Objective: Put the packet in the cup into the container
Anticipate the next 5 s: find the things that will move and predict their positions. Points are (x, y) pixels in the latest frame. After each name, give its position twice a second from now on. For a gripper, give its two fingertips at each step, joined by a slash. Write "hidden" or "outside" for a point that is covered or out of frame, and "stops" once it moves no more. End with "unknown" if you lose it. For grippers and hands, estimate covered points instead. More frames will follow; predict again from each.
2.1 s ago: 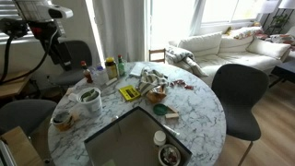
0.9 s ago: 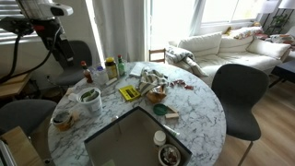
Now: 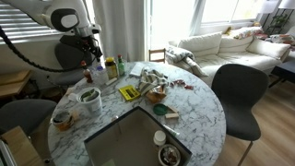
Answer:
gripper: (99, 61)/(88, 58) (99, 60)/(88, 57) (99, 65)/(88, 61) (103, 66)/(92, 63) (104, 69)/(96, 66) (103, 69)/(98, 68) (99, 66)/(94, 65) (98, 67)/(92, 65) (100, 61)/(89, 58) (85, 64)/(73, 60) (74, 74)/(61, 69)

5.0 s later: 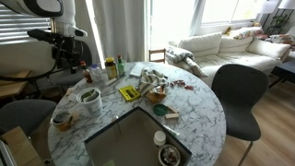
green and white packet: (90, 100) (91, 100) (91, 100) (91, 100) (91, 100) (89, 97) (84, 82) (83, 62) (88, 52) (95, 54) (102, 60)
gripper: (74, 74)/(61, 69) (81, 84)/(69, 78) (90, 95)/(80, 89) (93, 98)/(87, 94) (92, 96)/(90, 95) (88, 90)/(86, 89) (80, 77)/(78, 76) (77, 49)/(75, 48) (87, 47)/(85, 46) (93, 48)/(91, 47) (101, 54)/(99, 53)

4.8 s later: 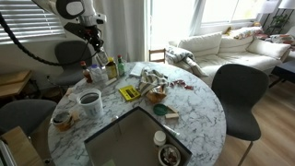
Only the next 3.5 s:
green and white packet: (101, 58) (103, 63) (102, 70) (102, 72) (102, 75) stops
gripper: (99, 52)/(98, 51) (101, 57)/(99, 56) (100, 63)/(99, 62) (102, 65)/(98, 62) (104, 62)/(97, 57) (106, 50)/(98, 45) (101, 43)/(90, 40) (97, 42)/(84, 39)

